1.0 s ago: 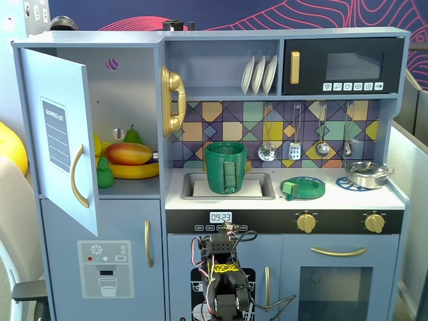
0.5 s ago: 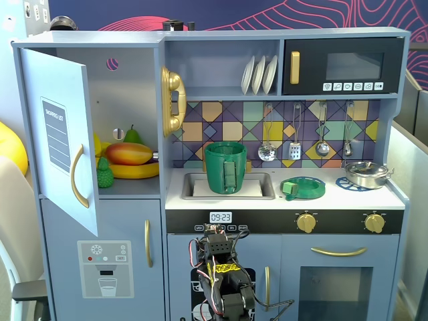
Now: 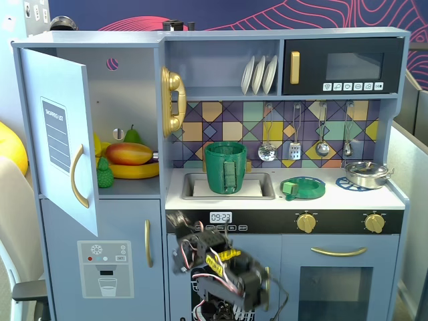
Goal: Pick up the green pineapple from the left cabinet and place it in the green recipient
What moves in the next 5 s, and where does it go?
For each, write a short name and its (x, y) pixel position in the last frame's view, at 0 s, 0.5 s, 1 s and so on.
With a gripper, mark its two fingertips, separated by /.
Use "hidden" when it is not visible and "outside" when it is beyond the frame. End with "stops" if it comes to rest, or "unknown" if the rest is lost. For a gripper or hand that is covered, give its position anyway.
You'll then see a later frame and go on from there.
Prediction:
green toy pineapple: (104, 173) (104, 173) (104, 173) (104, 173) (104, 173) (104, 173) (104, 173) (105, 173) (115, 162) (143, 150) (197, 136)
gripper: (176, 264)/(176, 265) (135, 192)/(137, 210) (136, 175)/(137, 202) (128, 169)/(133, 195) (124, 168)/(129, 195) (118, 163)/(122, 191) (108, 161)/(113, 189) (102, 161)/(103, 167) (103, 152)/(105, 158) (135, 131)/(136, 136) (203, 116)/(204, 121)

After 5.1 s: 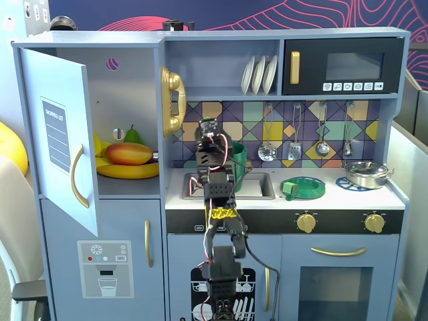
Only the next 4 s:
gripper: (210, 115)/(211, 121) (220, 119)/(221, 125) (226, 116)/(227, 122) (232, 116)/(234, 128) (236, 113)/(236, 144) (227, 129)/(226, 161) (219, 177)/(219, 210) (217, 203)/(218, 239) (219, 262)/(221, 302)

